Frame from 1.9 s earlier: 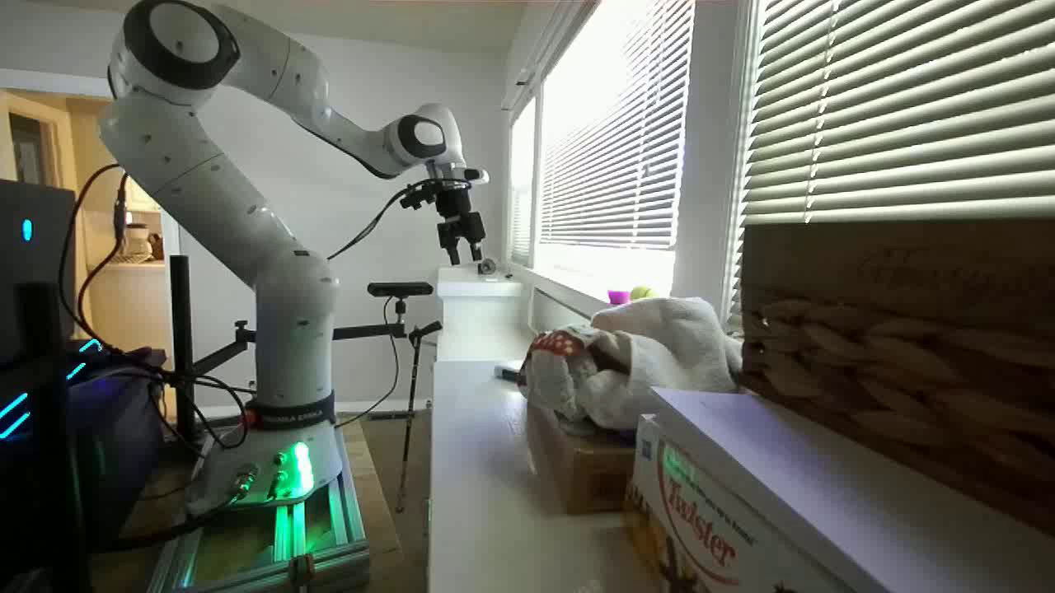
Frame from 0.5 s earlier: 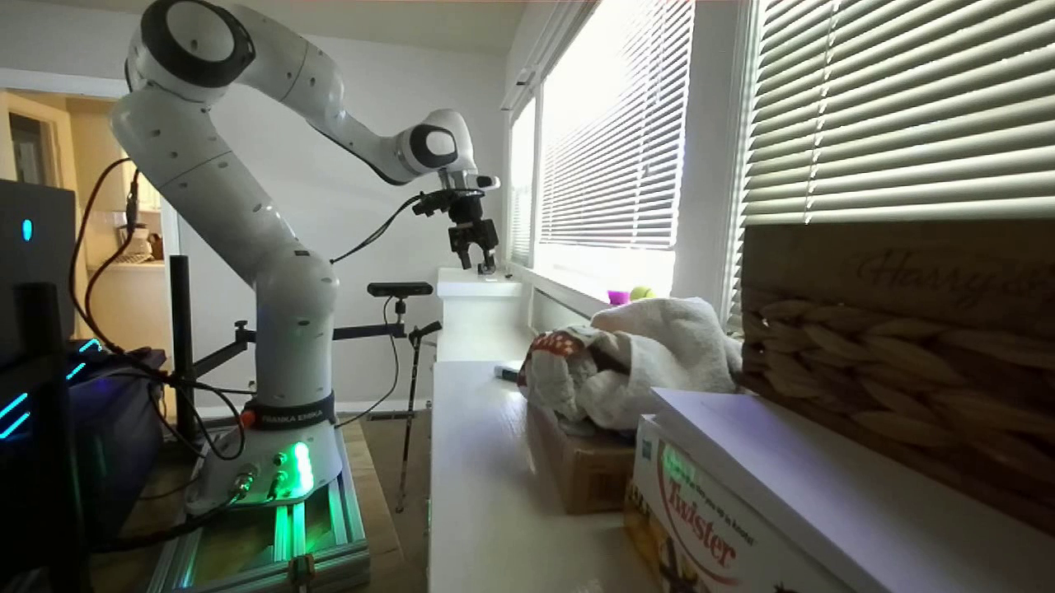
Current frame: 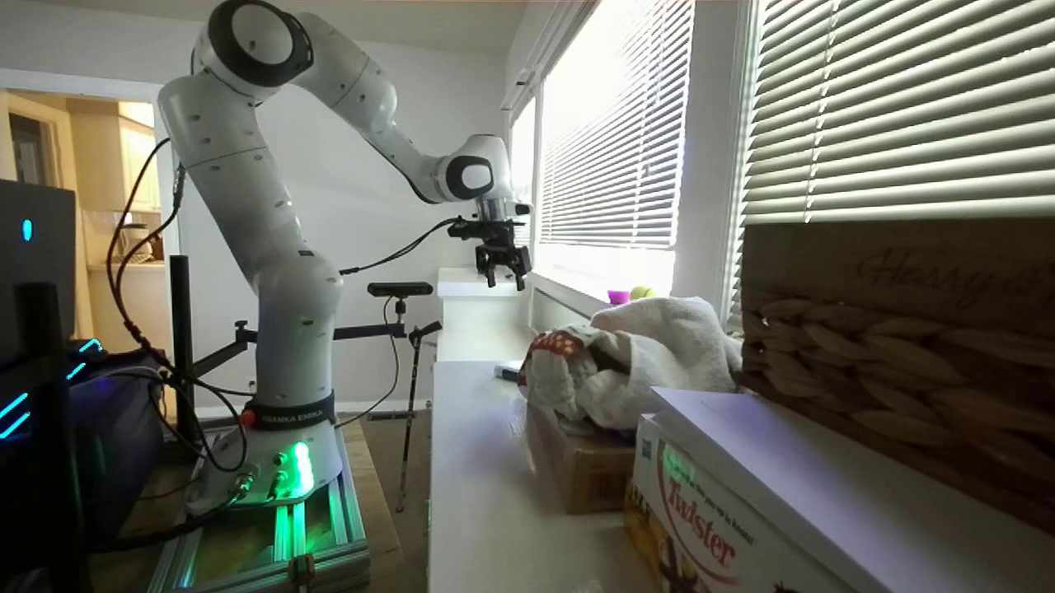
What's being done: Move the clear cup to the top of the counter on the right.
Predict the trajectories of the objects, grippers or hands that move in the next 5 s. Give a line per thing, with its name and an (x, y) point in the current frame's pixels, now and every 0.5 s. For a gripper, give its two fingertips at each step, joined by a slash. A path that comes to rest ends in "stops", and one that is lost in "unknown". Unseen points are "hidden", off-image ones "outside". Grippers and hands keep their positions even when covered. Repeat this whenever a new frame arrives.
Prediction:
gripper: (520, 289)/(494, 286) (526, 302)/(497, 297) (532, 298)/(503, 294) (534, 306)/(504, 301) (541, 325)/(509, 321) (556, 336)/(524, 336) (557, 340)/(526, 342) (554, 352)/(523, 352) (557, 353)/(527, 355) (561, 352)/(531, 356) (564, 356)/(535, 360)

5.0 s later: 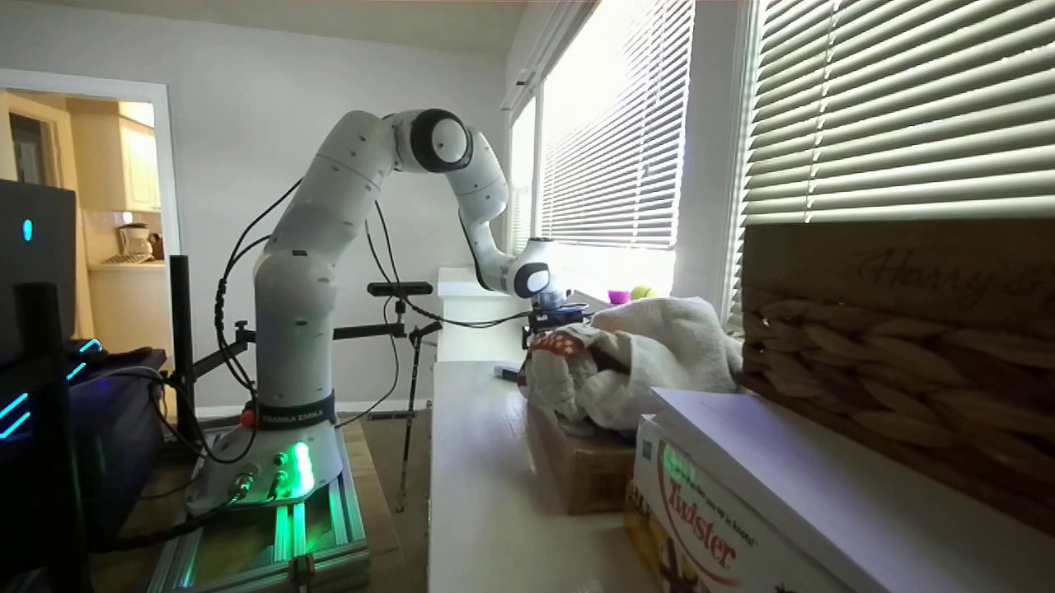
clear plastic cup: hidden hidden hidden hidden hidden (531, 326) (515, 308) (502, 288) stops
gripper: (564, 356)/(535, 360) (559, 361)/(542, 364) (554, 362)/(552, 362) (553, 359)/(551, 359) (540, 346)/(538, 346) (523, 317)/(522, 317) (503, 294)/(501, 294) (495, 275)/(493, 275) (498, 260)/(497, 260) (502, 265)/(502, 266) (500, 269)/(500, 269)

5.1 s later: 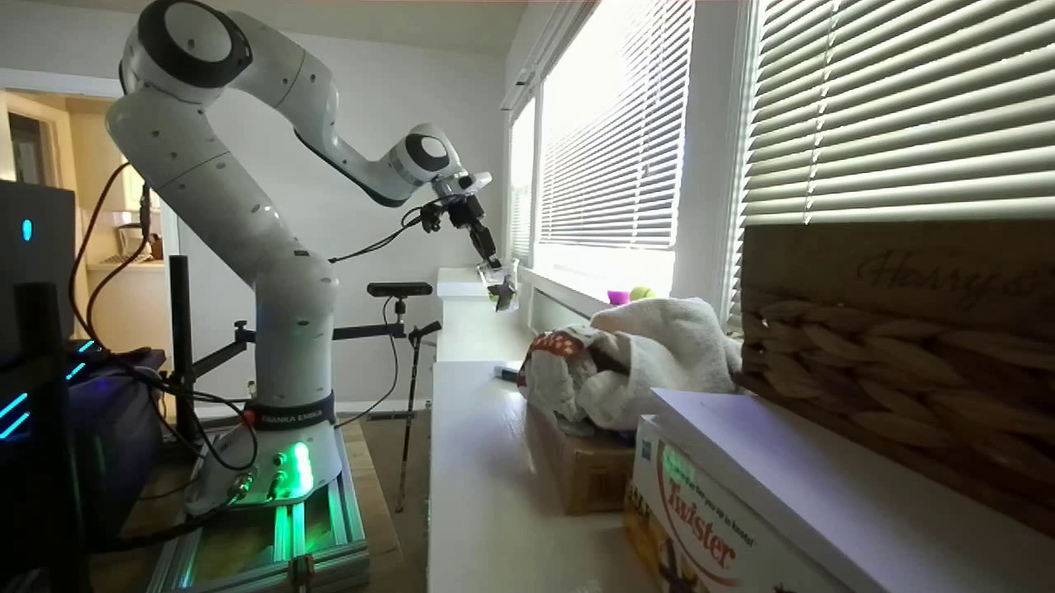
clear plastic cup: (503, 285) (490, 274) (479, 263) (482, 280) (492, 302) (505, 316) (512, 325) (517, 330) (525, 335) stops
gripper: (500, 269)/(499, 269) (492, 259)/(492, 260) (484, 246)/(485, 246) (490, 260)/(491, 260) (504, 282)/(505, 283) (515, 299)/(516, 300) (524, 309)/(525, 309) (528, 312)/(529, 313) (524, 313)/(533, 315) (516, 286)/(536, 293) (528, 231)/(540, 239)

